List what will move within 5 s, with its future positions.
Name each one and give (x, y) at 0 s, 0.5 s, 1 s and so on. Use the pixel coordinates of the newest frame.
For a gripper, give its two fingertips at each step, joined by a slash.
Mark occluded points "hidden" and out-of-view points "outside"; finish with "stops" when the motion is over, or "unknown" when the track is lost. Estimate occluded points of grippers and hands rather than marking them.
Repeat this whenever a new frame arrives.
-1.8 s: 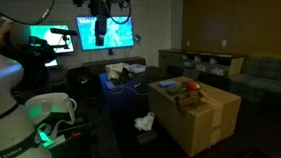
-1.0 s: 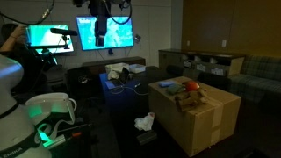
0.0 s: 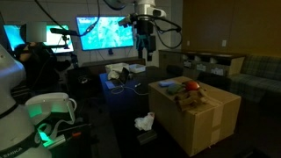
brown plush animal: (191, 100) (191, 100) (191, 100) (191, 100) (191, 100) (191, 100) (191, 100) (191, 100) (191, 101) (191, 100) (188, 93)
gripper: (150, 61)/(141, 59) (171, 62)/(160, 60) (178, 69)/(167, 66) (189, 82)/(177, 78) (194, 91)/(181, 86) (193, 93)/(180, 87) (194, 93)/(181, 87) (199, 94)/(184, 89) (202, 104)/(187, 99) (197, 102)/(189, 99) (190, 91)/(187, 90)

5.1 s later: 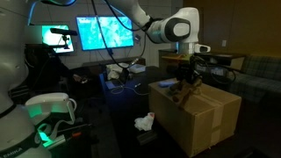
brown plush animal: (186, 90) (178, 100) (181, 126) (193, 145) hidden hidden hidden hidden hidden hidden hidden
gripper: (188, 91)/(185, 90) (180, 100)/(178, 98) (184, 123)/(182, 121) (196, 147)/(193, 144) outside/(198, 148) outside/(198, 156) outside outside outside outside outside

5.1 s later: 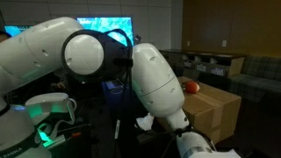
white cloth: hidden hidden hidden hidden (227, 115) (222, 109) (215, 101) (208, 93) (208, 95) stops
gripper: outside outside outside outside (215, 125)/(213, 122) (199, 73)/(197, 73) (194, 76)/(193, 75) (201, 93)/(199, 92) (202, 96)/(198, 94) (204, 83)/(193, 80) (199, 75)/(188, 73)

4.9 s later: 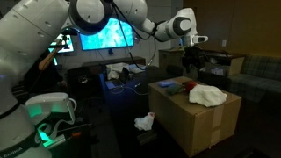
red plush radish with green leaves: (184, 88) (184, 88) (184, 88) (184, 88) (184, 88) (184, 88) (185, 81) (182, 66) (175, 68) (159, 83) (150, 118)
gripper: (201, 75)/(190, 73) (195, 77)/(185, 75) (194, 83)/(183, 80) (193, 88)/(182, 85) (193, 88)/(187, 87) (193, 88)/(192, 88) (192, 77)/(190, 77) (190, 61)/(189, 61) (182, 65)/(181, 65) (169, 81)/(167, 80) (156, 117)/(155, 116)

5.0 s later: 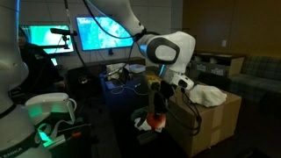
red plush radish with green leaves: (150, 118) (153, 144) hidden hidden hidden hidden hidden hidden hidden hidden hidden
gripper: (156, 117)/(155, 116) (158, 146)/(158, 144) outside outside outside outside outside/(179, 143) outside/(164, 142) outside/(158, 150) outside/(157, 156) outside

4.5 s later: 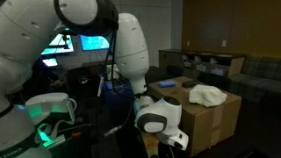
dark rectangular block: hidden hidden hidden hidden hidden hidden hidden (159, 117) (167, 102) (173, 92) (176, 92)
gripper: outside/(157, 155) outside outside/(158, 154) outside/(154, 153) outside/(154, 156) outside/(153, 155) (157, 152)/(152, 143) (164, 127)/(158, 120) (175, 101)/(167, 98) (183, 93)/(175, 90) (186, 93)/(179, 91)

